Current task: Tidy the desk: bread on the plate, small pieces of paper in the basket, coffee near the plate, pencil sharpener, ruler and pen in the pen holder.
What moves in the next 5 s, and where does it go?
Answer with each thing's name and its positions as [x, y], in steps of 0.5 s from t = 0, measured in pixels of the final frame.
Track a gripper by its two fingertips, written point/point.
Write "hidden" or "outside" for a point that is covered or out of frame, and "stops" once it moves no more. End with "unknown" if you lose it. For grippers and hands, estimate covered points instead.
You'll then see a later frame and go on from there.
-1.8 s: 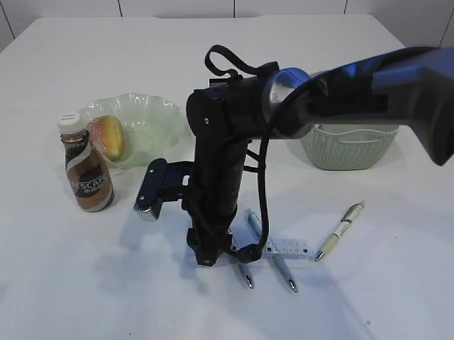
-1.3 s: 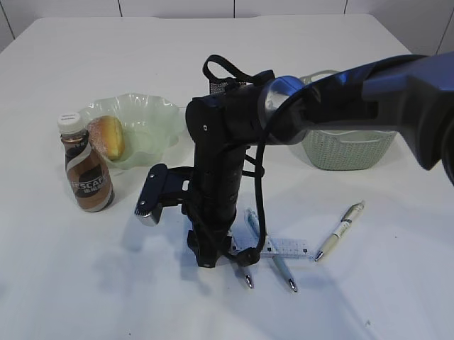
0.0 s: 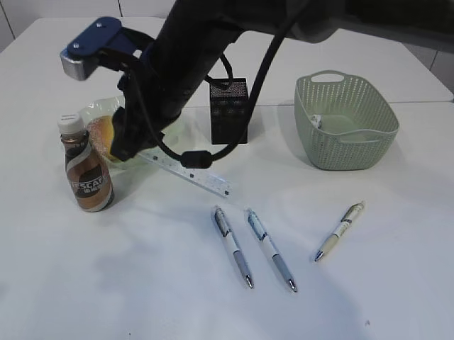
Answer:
clear plastic ruler: [177, 169] [161, 104] [186, 64] [227, 17] [238, 33] [239, 47] [234, 60] [233, 73] [234, 86] [235, 92] [234, 94]
robot's right gripper: [123, 147]/[132, 133] [120, 63]/[135, 55] [165, 13]/[181, 9] outside outside outside/[254, 0] [235, 13]/[250, 14] [229, 31]/[244, 32] [227, 44]/[242, 45] [220, 46]/[246, 46] outside

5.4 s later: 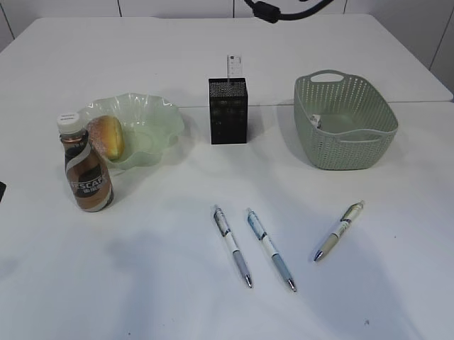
robot's left gripper: outside outside outside outside outside outside/[2, 198] outside/[2, 198] outside/[5, 200] outside/[6, 201] stops
robot's right gripper: outside [254, 71]/[271, 66] [286, 82]/[300, 83] [310, 39]/[318, 40] [349, 142]/[357, 142] [355, 193]/[389, 201] [337, 183]/[367, 200] [353, 186]/[382, 201] [341, 199]/[369, 215] [333, 208]/[360, 224] [332, 210]/[359, 225]

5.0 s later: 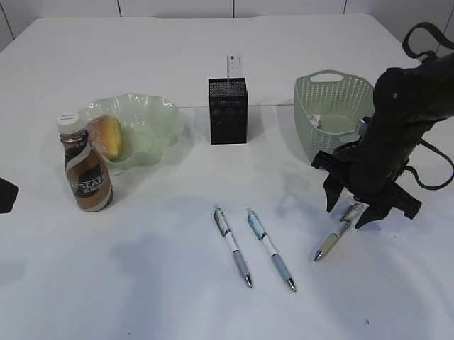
cream pen: [339, 231] [339, 231] [339, 231] [339, 231] [339, 231] [340, 231] [338, 197] [334, 143] [330, 88] [303, 61] [265, 48]
robot's left gripper: outside/[9, 201] outside/[9, 202] outside/[9, 204] outside/[8, 206] outside/[7, 209] outside/[7, 210] outside/[7, 211] outside/[6, 214] stops
robot's right gripper: [332, 209]/[359, 225] [336, 209]/[363, 224] [334, 214]/[359, 229] [333, 216]/[359, 232] [336, 220]/[356, 232] [343, 228]/[352, 234] [338, 194]/[344, 197] [346, 128]/[353, 131] [336, 84]/[342, 85] [295, 39]/[301, 38] [251, 13]/[257, 11]

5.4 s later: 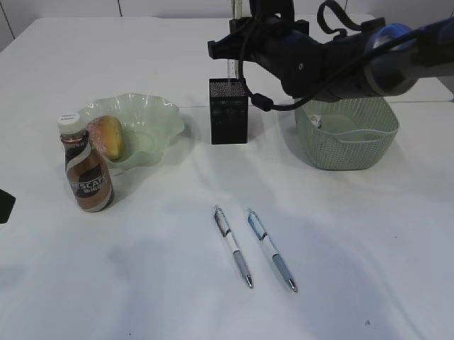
cream pen: [238, 39] [229, 56] [227, 75] hidden [233, 113] [233, 113] hidden hidden [233, 113] stops
robot's right gripper: [240, 29]/[246, 28] [229, 34]/[235, 33] [227, 62]/[232, 61] [217, 62]/[241, 57] [211, 36]/[238, 30] [201, 17]/[231, 11] [216, 102]/[238, 96] [238, 140]/[262, 135] [249, 161]/[269, 157] [243, 209]/[261, 204] [249, 215]/[266, 209]

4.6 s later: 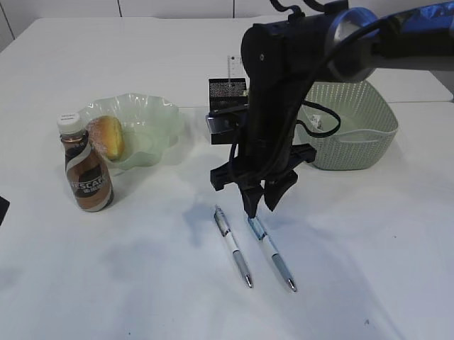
blue and white pen: [272, 249] [272, 249] [272, 249] [272, 249] [272, 249] [271, 239] [236, 149] [221, 78] [225, 28] [221, 13] [215, 47]
robot's right gripper: [247, 212]/[265, 206] [247, 214]/[265, 208] [247, 224]/[264, 218] [249, 228]/[264, 222] [250, 229]/[263, 224] [251, 221]/[258, 219] [225, 127]/[231, 125] [194, 44]/[200, 42] outside outside [210, 26]/[216, 24]

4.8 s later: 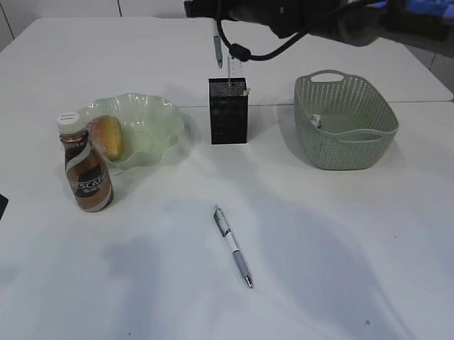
blue and white pen: [215, 21] [215, 76] [221, 99] [221, 99] [221, 99] [221, 99] hidden hidden hidden hidden [221, 99]
robot's right gripper: outside [211, 52]/[216, 50] [208, 63]/[224, 58] [213, 15]/[236, 9] [228, 35]/[253, 32] [206, 88]/[233, 84] [197, 144]/[224, 140] [190, 165]/[217, 159] [206, 205]/[229, 198] [208, 206]/[229, 200] [212, 228]/[232, 221]

